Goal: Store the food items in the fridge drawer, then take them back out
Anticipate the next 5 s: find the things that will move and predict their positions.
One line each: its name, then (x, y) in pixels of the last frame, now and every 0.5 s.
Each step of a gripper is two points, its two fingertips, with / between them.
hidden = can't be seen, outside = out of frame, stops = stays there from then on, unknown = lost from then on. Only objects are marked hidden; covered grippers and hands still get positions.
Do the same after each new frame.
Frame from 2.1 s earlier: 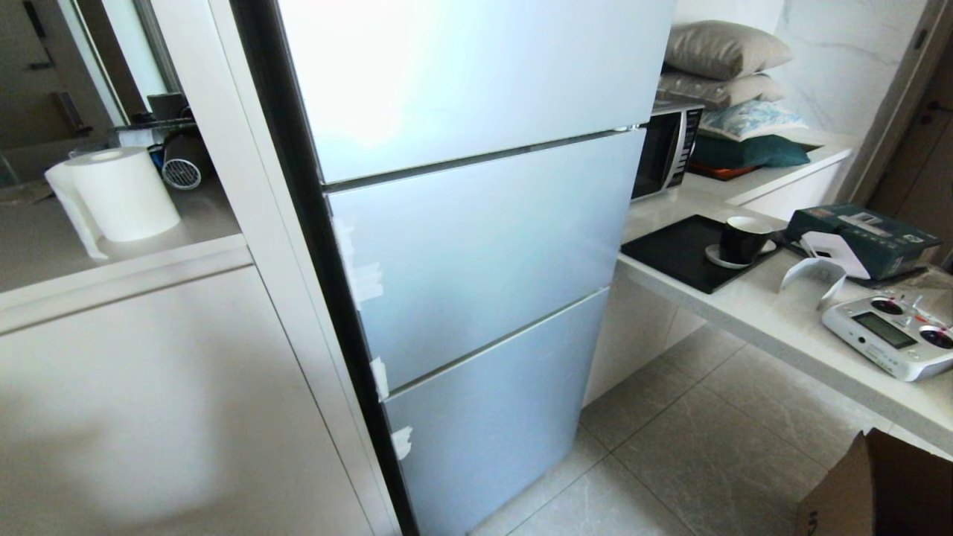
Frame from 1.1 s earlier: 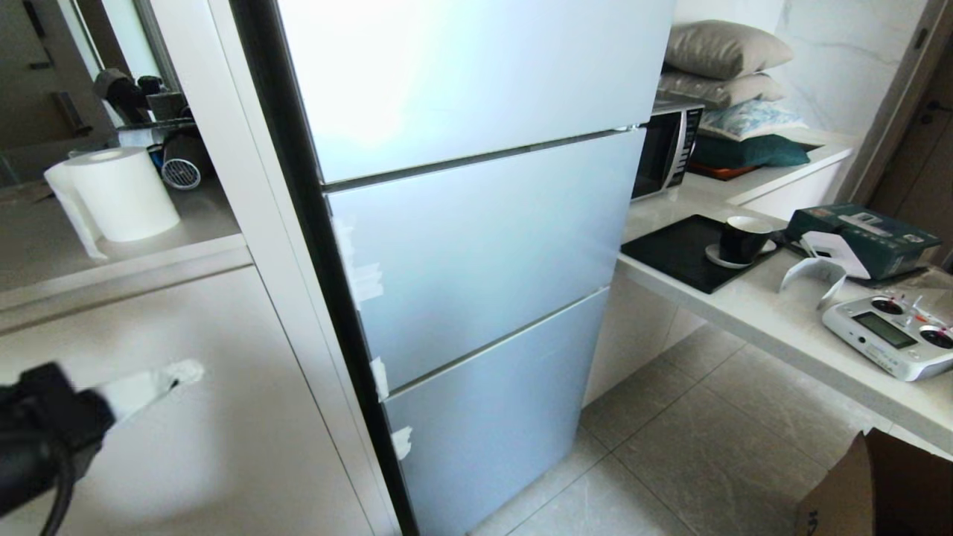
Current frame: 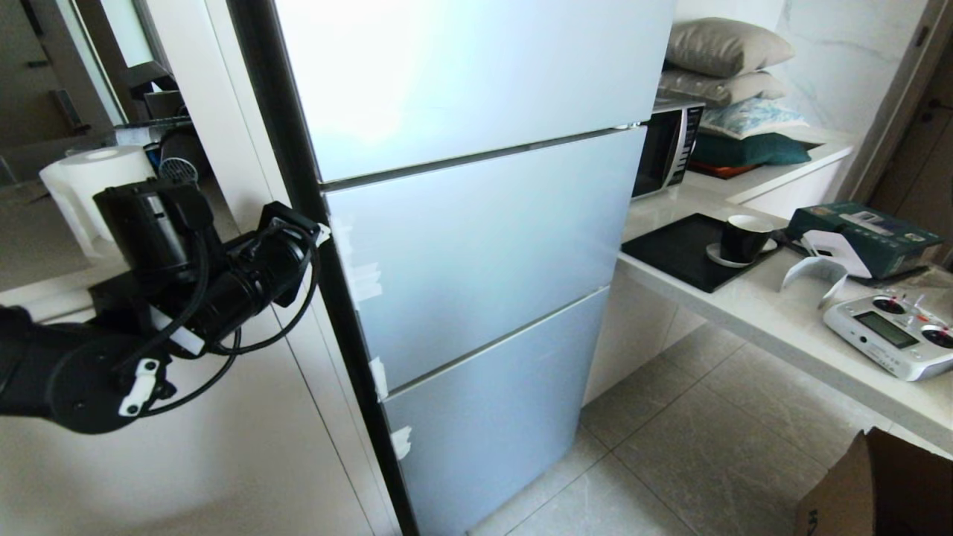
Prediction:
silver fridge door: (494, 247) (494, 247) (494, 247) (494, 247) (498, 252) (510, 263) (524, 275) (585, 292) (665, 285) (745, 279) (770, 284)
robot's left gripper: (326, 228)/(327, 226) (322, 226)/(323, 224) (340, 234)/(341, 232) (358, 243)/(358, 241) (369, 257)/(370, 255) (375, 276)/(376, 274) (410, 301)/(412, 300) (423, 377)/(424, 376) (322, 335)/(324, 335) (112, 332)/(116, 334) outside

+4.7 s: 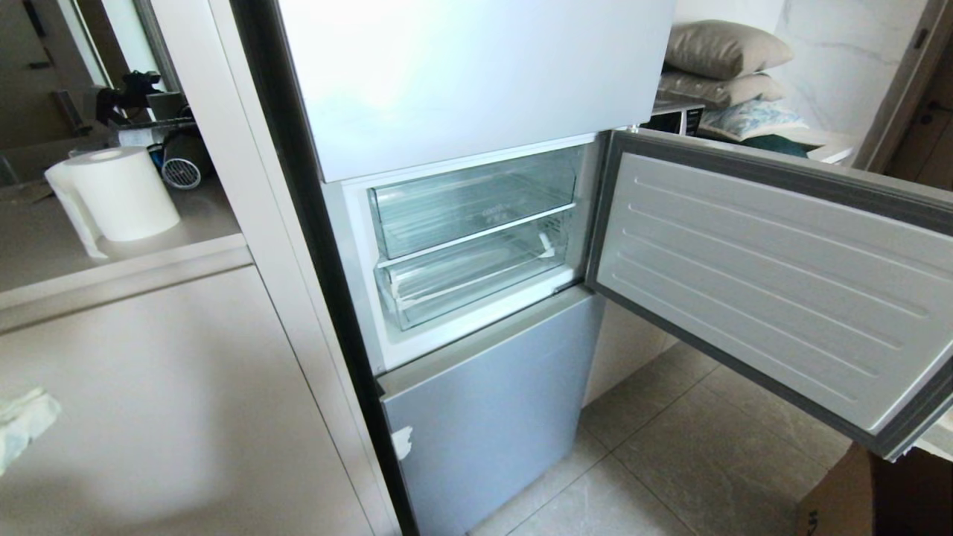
silver fridge door: (771, 277) (769, 288) (769, 285) (772, 278) (774, 275) (774, 275) (774, 275) (774, 275) (774, 275) (843, 296) (907, 322)
clear plastic drawer: (474, 265) (474, 265) (474, 265) (474, 265) (474, 265) (474, 265) (474, 265) (474, 265) (474, 265) (544, 268) (638, 276)
robot's left gripper: (48, 372)/(53, 374) outside outside outside outside stops
robot's right gripper: outside outside (946, 283)/(948, 284) (923, 295)/(925, 296) (890, 338)/(891, 338) outside outside outside outside stops

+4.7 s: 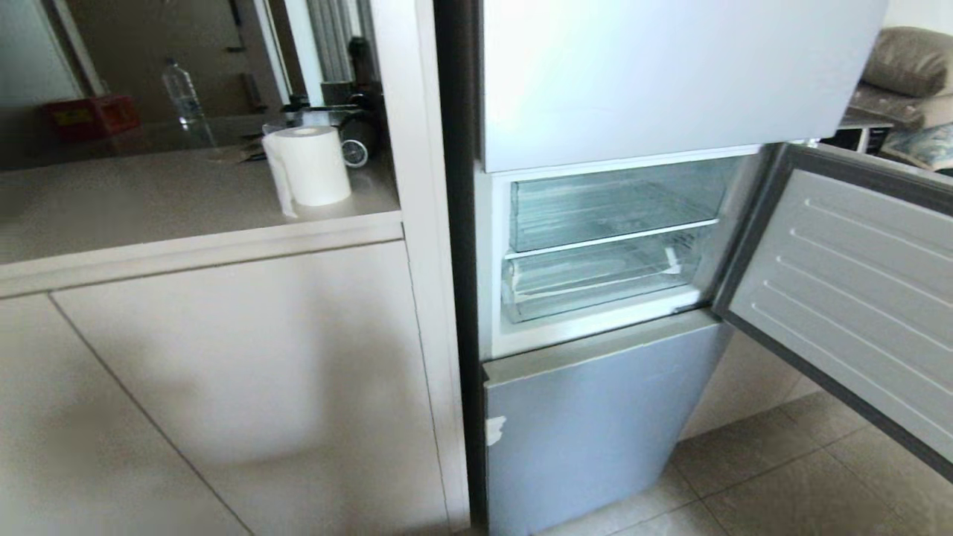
silver fridge door: (896, 313) (916, 330) (934, 345) stops
clear plastic drawer: (599, 270) (672, 281) (736, 292) stops
robot's right gripper: outside outside outside (901, 423)/(925, 422) (717, 352)/(763, 353) (657, 323)/(708, 318) (632, 314)/(686, 311) (627, 302)/(681, 301) (626, 291)/(681, 291) (623, 286)/(677, 286) (624, 283)/(662, 283)

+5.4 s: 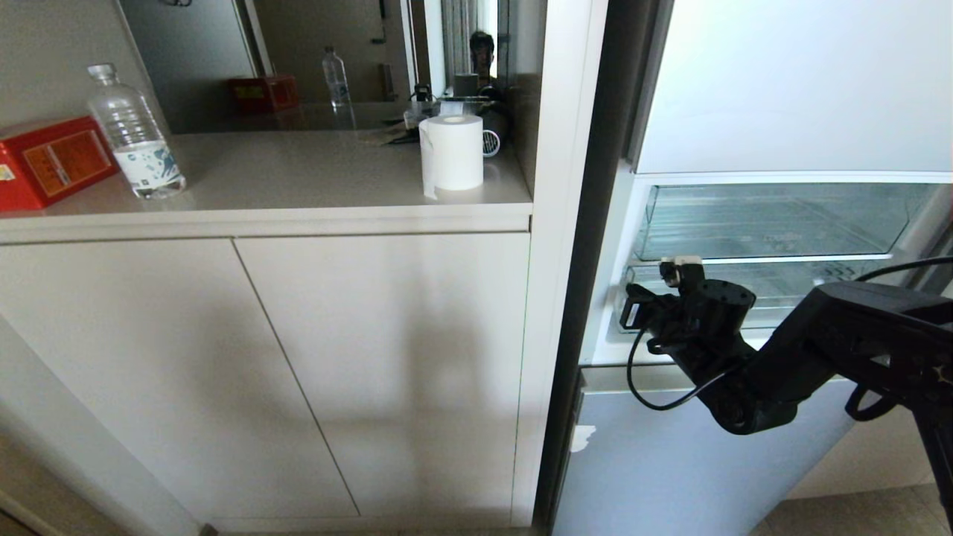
clear plastic drawer: (736, 292) (737, 293) (749, 305) (762, 320) (762, 320) (762, 320) (763, 320) (769, 329) (792, 362) stops
robot's right gripper: (629, 282)/(632, 282) (630, 286)/(631, 286) (646, 309)/(648, 309) (650, 353)/(669, 352) (681, 334)/(735, 335) (760, 267)/(834, 275) (743, 275)/(812, 278) (738, 303)/(803, 305) (747, 317)/(815, 319) (755, 320)/(825, 323) (772, 330)/(846, 332)

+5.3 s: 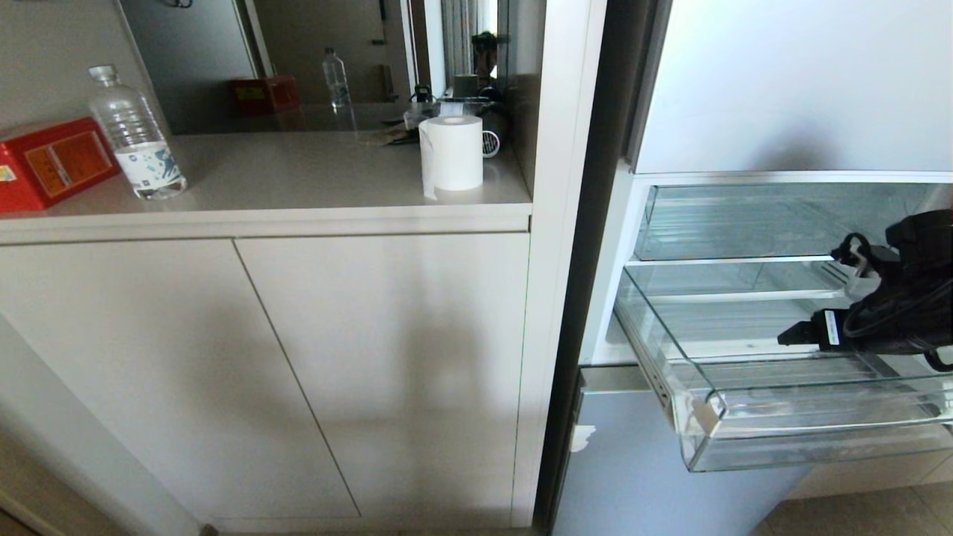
silver fridge door: (934, 345) (934, 345) (934, 345) (934, 345) (934, 345) (934, 345) (934, 345) (934, 345) (934, 345) (909, 324) (838, 296)
clear plastic drawer: (797, 368) (798, 369) (799, 371) (800, 371) (800, 371) (800, 371) (800, 371) (800, 371) (800, 371) (712, 345) (586, 321)
robot's right gripper: (781, 333)/(858, 337) (794, 350)/(874, 355) (817, 370)/(904, 376) (825, 355)/(913, 363) (869, 320)/(948, 328) outside outside outside outside stops

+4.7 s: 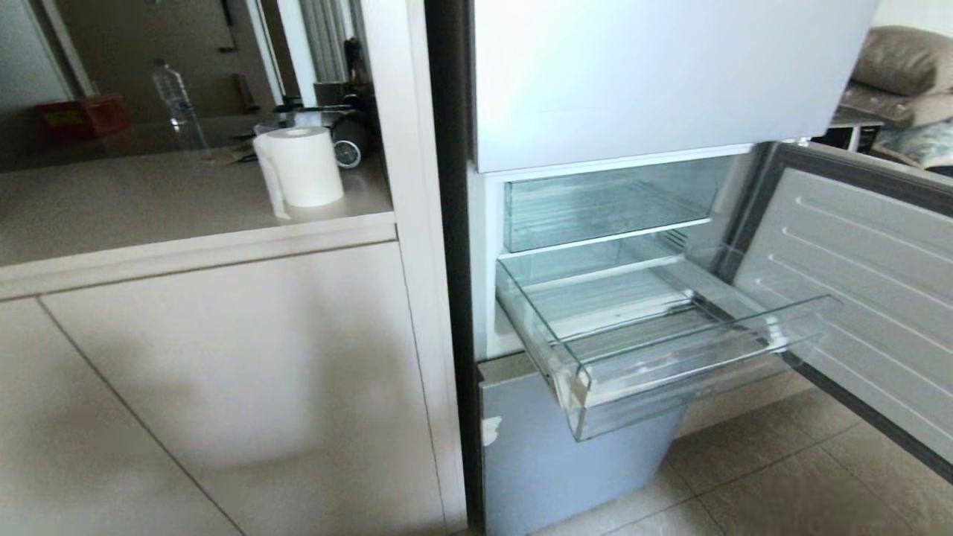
silver fridge door: (890, 308) (792, 285) (773, 280) stops
clear plastic drawer: (643, 325) (535, 317) (514, 316) stops

